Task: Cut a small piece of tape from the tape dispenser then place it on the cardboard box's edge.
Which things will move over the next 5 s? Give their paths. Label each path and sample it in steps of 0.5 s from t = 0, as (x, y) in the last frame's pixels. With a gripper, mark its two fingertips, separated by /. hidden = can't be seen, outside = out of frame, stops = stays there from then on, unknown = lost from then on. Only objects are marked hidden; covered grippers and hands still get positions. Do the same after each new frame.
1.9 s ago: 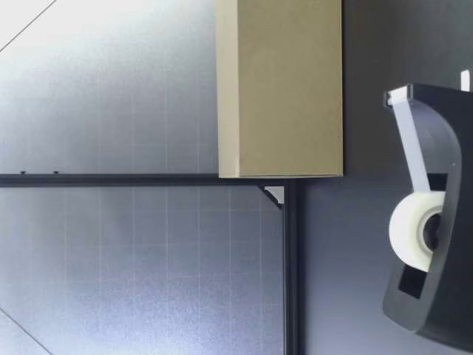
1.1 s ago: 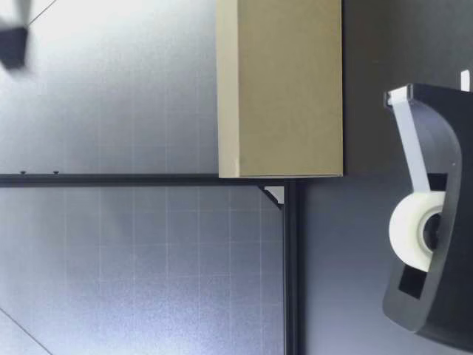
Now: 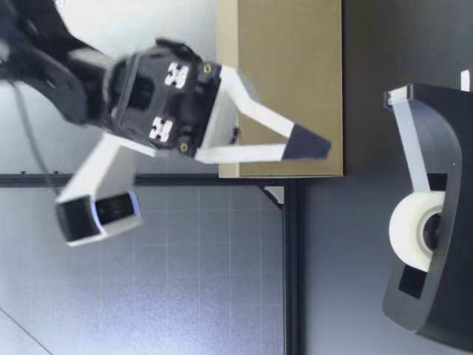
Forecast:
small strip of translucent tape: (407, 135) (407, 135) (407, 135) (401, 124) (394, 114) (388, 104) (390, 72) (398, 47) (390, 54) (256, 94) (175, 143)
right gripper: (329, 150)/(325, 150) (358, 150)/(371, 149) (390, 144)/(404, 145) (390, 135)/(399, 135) (389, 125)/(394, 124) (389, 115)/(389, 114) (392, 84)/(392, 82) (402, 61)/(402, 60) (389, 67)/(389, 65) (253, 103)/(253, 101) (174, 151)/(173, 149)

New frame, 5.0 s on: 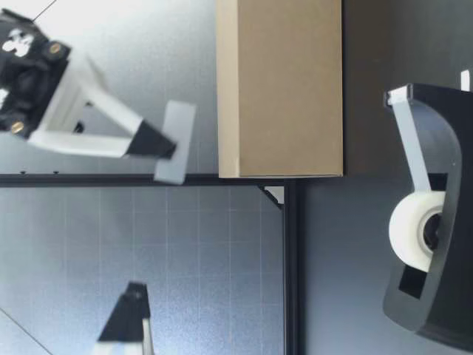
small strip of translucent tape: (175, 143) (156, 192) (149, 203) (150, 201) (153, 197) (160, 195) (175, 189) (212, 169) (230, 166) (235, 169) (235, 170)
right gripper: (174, 151)/(173, 149) (154, 201)/(154, 200) (146, 214)/(146, 213) (148, 212)/(147, 211) (152, 209)/(153, 206) (158, 192)/(159, 190) (144, 126)/(143, 125) (155, 124)/(155, 122) (189, 147)/(190, 146) (217, 167)/(218, 165) (227, 175)/(228, 173)
left gripper: (132, 294)/(137, 283) (136, 246)/(142, 240) (139, 231)/(145, 236) (143, 227)/(144, 228) (143, 226)/(145, 228) (152, 225)/(154, 226) (168, 201)/(171, 201) (206, 180)/(209, 181) (226, 178)/(230, 179) (234, 183)/(237, 184) (235, 183)/(238, 185)

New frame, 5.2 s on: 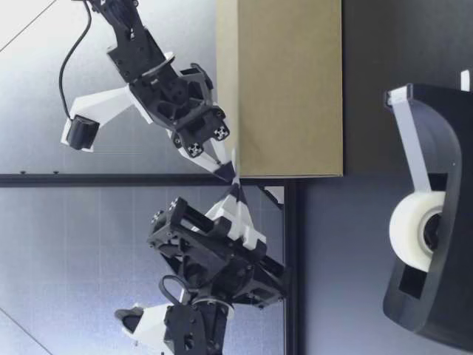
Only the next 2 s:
right gripper: (231, 178)/(232, 176) (207, 180)/(208, 178) (157, 170)/(158, 168) (125, 138)/(126, 137) (116, 119)/(117, 118)
left gripper: (236, 183)/(239, 185) (231, 188)/(249, 200) (193, 206)/(214, 223) (124, 230)/(135, 235) (103, 239)/(111, 237)

